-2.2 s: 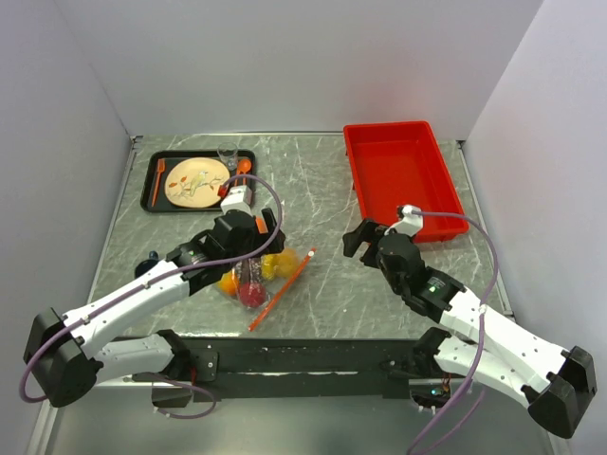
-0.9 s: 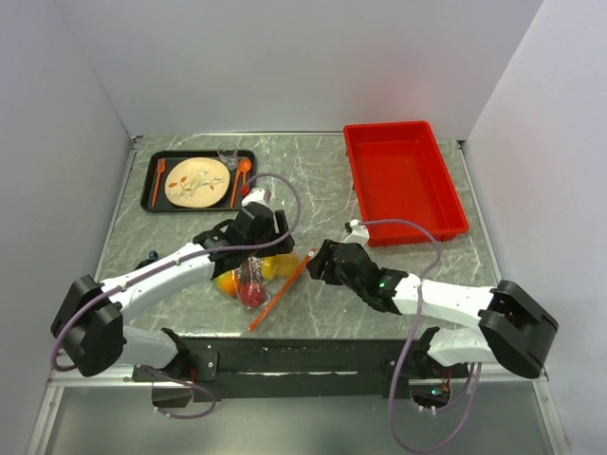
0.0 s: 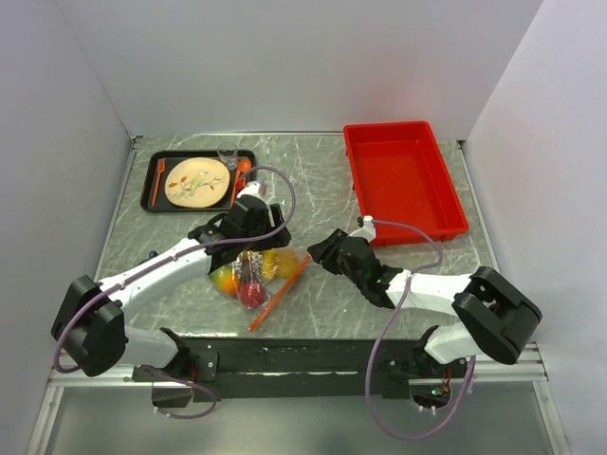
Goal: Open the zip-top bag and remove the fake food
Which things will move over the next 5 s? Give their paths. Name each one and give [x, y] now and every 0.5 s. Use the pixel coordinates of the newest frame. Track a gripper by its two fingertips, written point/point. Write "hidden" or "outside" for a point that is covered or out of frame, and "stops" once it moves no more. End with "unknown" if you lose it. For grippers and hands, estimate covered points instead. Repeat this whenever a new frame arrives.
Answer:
clear zip-top bag with orange zipper: [258, 276] [258, 276] [258, 276] [275, 261] [304, 250] [303, 261] [302, 268] [300, 264] [298, 257] [296, 250] [294, 245]
red fake apple: [251, 294] [251, 294] [251, 294] [274, 281] [312, 272] [322, 283] [322, 290] [323, 285] [325, 275] [323, 266] [322, 260]
round yellow-orange fake fruit: [285, 263] [285, 263] [285, 263] [290, 240] [300, 226] [293, 239] [288, 247] [287, 247] [284, 245] [280, 238] [277, 234]
oblong yellow fake food: [268, 264] [268, 264] [268, 264] [285, 249] [313, 239] [308, 250] [306, 257] [305, 254] [303, 247] [300, 239] [298, 236]
green and orange fake mango: [225, 280] [225, 280] [225, 280] [253, 273] [299, 272] [303, 286] [303, 293] [304, 291] [305, 285] [304, 280] [303, 275]
yellow-green fake mango: [248, 253] [248, 253] [248, 253] [263, 246] [291, 245] [283, 260] [281, 270] [280, 269] [278, 267] [277, 262] [276, 258]
robot's left gripper: [267, 239]/[289, 236] [268, 237]/[290, 234] [268, 237]/[290, 234] [270, 216]/[291, 212] [247, 153]/[260, 161] [283, 191]/[281, 212] [301, 219]/[297, 237] [300, 228]/[300, 228] [293, 222]/[293, 222] [286, 205]/[286, 205] [282, 200]/[282, 200]
robot's right gripper: [310, 248]/[317, 252] [309, 248]/[315, 252] [311, 250]/[311, 251] [307, 214]/[308, 214] [305, 198]/[306, 197] [299, 211]/[300, 211] [294, 219]/[295, 218] [295, 219]/[296, 218] [307, 230]/[308, 229] [338, 261]/[339, 260] [348, 276]/[359, 271]

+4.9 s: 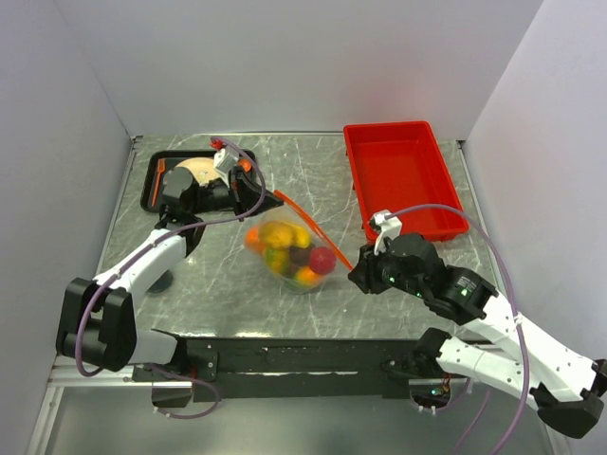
clear zip-top bag with orange zipper: [294, 246] [294, 244] [295, 245] [295, 245] [295, 245] [296, 242] [311, 261] [307, 263] [303, 263] [301, 265] [296, 271]
red fake apple: [322, 261] [322, 253] [324, 253] [324, 254] [319, 256] [301, 260] [299, 267] [295, 266] [292, 262] [290, 266] [285, 276]
round yellow-orange fake fruit: [277, 234] [276, 233] [275, 233] [271, 232] [276, 230] [290, 221] hidden hidden hidden hidden [284, 243]
oblong yellow fake food: [298, 236] [297, 233] [298, 237] [298, 238] [300, 238] [309, 236] [325, 262] [322, 262] [318, 261] [314, 263] [305, 266]
green and orange fake mango: [303, 276] [304, 271] [304, 273] [303, 273] [301, 273] [293, 273] [302, 289] [300, 289] [297, 287] [297, 290] [297, 298]
yellow-green fake mango: [276, 258] [275, 257] [277, 258] [277, 257] [278, 254] [283, 246] hidden hidden hidden hidden hidden
robot's left gripper: [282, 201]/[282, 201] [282, 203]/[282, 203] [285, 207]/[285, 207] [286, 209]/[286, 209] [287, 209]/[287, 209] [283, 194]/[296, 194] [268, 221]/[279, 219] [281, 236]/[296, 236] [274, 253]/[281, 253] [258, 244]/[270, 243] [270, 247]/[284, 249]
robot's right gripper: [349, 275]/[356, 271] [341, 230]/[361, 224] [323, 225]/[339, 219] [322, 232]/[335, 227] [328, 236]/[331, 235] [319, 233]/[319, 233] [305, 237]/[305, 237] [298, 238]/[298, 238] [288, 236]/[288, 236] [300, 236]/[300, 236] [287, 251]/[287, 251]

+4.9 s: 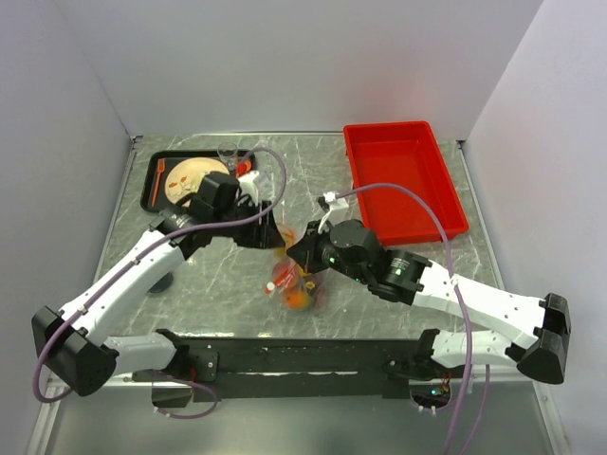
clear zip-top bag with orange zipper: [297, 270] [291, 273] [292, 271] [289, 271] [269, 244] [270, 249] [271, 254] [273, 259] [272, 258] [275, 253] [277, 248]
red fake apple: [285, 275] [282, 281] [285, 280] [283, 275] [269, 257] [267, 254] [274, 259] [280, 264] [280, 260] [297, 243] [339, 218]
round yellow-orange fake fruit: [285, 243] [279, 245] [280, 246] [279, 250] [272, 230] [274, 233] [280, 237] [285, 240] [284, 239] [285, 238] [290, 240]
oblong yellow fake food: [305, 266] hidden hidden hidden [289, 250] [283, 259] [287, 266] [291, 274] [285, 274] [287, 270] [286, 262]
green and orange fake mango: [297, 298] [296, 300] [297, 300] [294, 300] [256, 279] [242, 270] [244, 272] [246, 275] [245, 274] [250, 271] [251, 269]
yellow-green fake mango: hidden hidden hidden hidden [257, 252] [247, 246] hidden hidden hidden [255, 251] [254, 247]
robot's left gripper: [271, 242]/[284, 244] [264, 275]/[284, 275] [275, 269]/[291, 267] [262, 259]/[264, 259] [229, 217]/[229, 217] [258, 233]/[258, 233] [270, 236]/[270, 236] [278, 238]/[278, 238] [267, 234]/[267, 234] [265, 229]/[265, 229] [261, 223]/[261, 223]
robot's right gripper: [288, 250]/[288, 250] [277, 255]/[277, 255] [283, 250]/[283, 250] [292, 251]/[292, 251] [295, 234]/[295, 234] [300, 249]/[314, 246] [296, 256]/[304, 255] [268, 269]/[289, 267] [262, 262]/[278, 261] [286, 248]/[304, 246] [354, 208]/[373, 214]

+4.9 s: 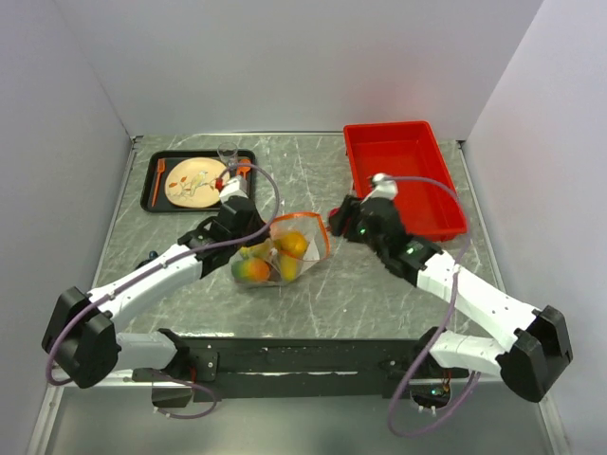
clear zip-top bag with orange zipper: [280, 250] [272, 242] [276, 243] [278, 243] [275, 245] [271, 245] [268, 246] [265, 247] [271, 249] [275, 251] [280, 247]
red fake apple: [339, 218] hidden hidden hidden [371, 189] stops
round yellow-orange fake fruit: [293, 244] [283, 231] [288, 232] [294, 231] [293, 230] [293, 231] [292, 233] [291, 234] [294, 237] [299, 237] [305, 232]
oblong yellow fake food: [287, 265] [284, 254] [286, 255] [287, 254] [287, 250] [283, 249] [279, 249] [276, 251] [284, 256] [291, 260] [297, 257]
green and orange fake mango: [251, 270] [251, 267] [254, 267] [256, 266] [255, 267] [254, 268] [251, 269] [247, 269] [253, 270] [257, 271] [264, 268]
robot's left gripper: [267, 227]/[267, 227] [252, 221]/[252, 221] [271, 219]/[271, 219] [284, 217]/[284, 217] [283, 214]/[283, 214] [283, 218]/[283, 218] [285, 219]/[285, 219] [282, 218]/[282, 218] [274, 217]/[274, 217] [284, 223]/[284, 223] [291, 225]/[291, 225]
robot's right gripper: [331, 219]/[350, 222] [383, 201]/[400, 211] [381, 195]/[404, 208] [328, 209]/[335, 210] [290, 231]/[299, 230] [282, 231]/[300, 226] [277, 235]/[300, 225] [275, 235]/[287, 230] [283, 238]/[296, 234] [290, 248]/[304, 244] [303, 246]/[318, 242]

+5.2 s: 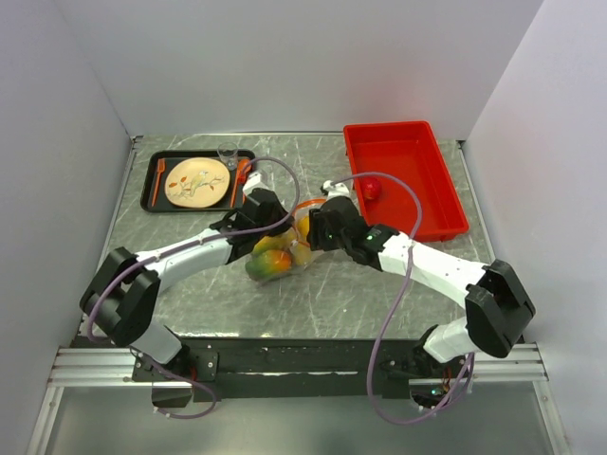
clear zip-top bag with orange zipper: [283, 243] [290, 238] [283, 240] [272, 244] [270, 248] [272, 251] [272, 254] [273, 259] [268, 256] stops
round yellow-orange fake fruit: [308, 227] [323, 216] [353, 213] [384, 218] [387, 221] [380, 222] stops
oblong yellow fake food: [300, 252] [305, 246] [298, 246] [288, 247] [284, 248] [284, 248] [282, 246] [278, 242] [277, 241] stops
green and orange fake mango: [268, 264] [276, 260] [271, 265] [261, 272] [258, 277] [258, 280] [259, 280] [261, 282] [257, 279] stops
yellow-green fake mango: [271, 243] [274, 238] [265, 242] [252, 250] stops
robot's left gripper: [292, 218]/[292, 218] [297, 211]/[297, 211] [296, 215]/[296, 215] [260, 225]/[260, 225] [281, 222]/[281, 222] [289, 227]/[289, 227] [266, 236]/[283, 231] [246, 244]/[248, 243] [241, 241]/[243, 240] [245, 236]/[249, 235] [251, 235]/[256, 234]
robot's right gripper: [309, 238]/[324, 236] [322, 228]/[338, 226] [369, 214]/[384, 218] [387, 219]/[409, 228] [358, 214]/[371, 218] [307, 237]/[310, 237] [292, 253]/[298, 253] [285, 256]/[300, 256] [285, 253]/[301, 250] [285, 241]/[301, 237] [283, 243]/[298, 239]

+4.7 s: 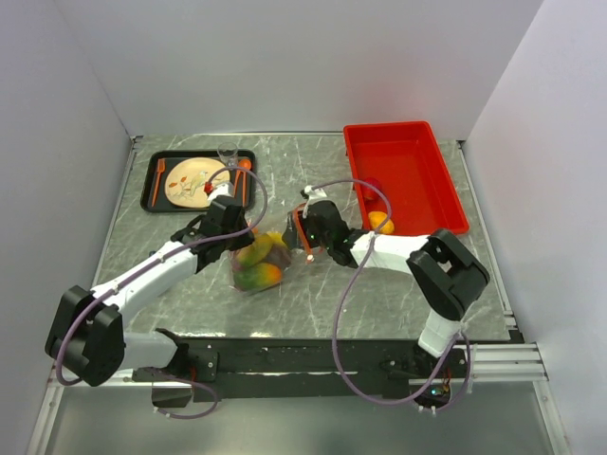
oblong yellow fake food: [275, 239] [272, 239] [270, 238] [275, 236] [284, 234] [298, 231] [327, 221] [374, 207] [407, 199] hidden [404, 210]
robot's left gripper: [248, 236]/[252, 235] [254, 235]/[258, 234] [255, 235]/[259, 234] [249, 237]/[252, 236] [245, 238]/[248, 236] [245, 238]/[249, 236] [243, 238]/[249, 236] [246, 216]/[265, 210] [286, 213]/[311, 218] [286, 227]/[288, 227] [287, 232]/[289, 232]
robot's right gripper: [283, 238]/[298, 234] [279, 245]/[296, 241] [276, 248]/[291, 244] [281, 247]/[294, 244] [289, 244]/[302, 242] [304, 243]/[317, 241] [323, 234]/[337, 234] [386, 209]/[398, 215] [403, 201]/[420, 214] [355, 193]/[370, 199] [289, 234]/[298, 237]

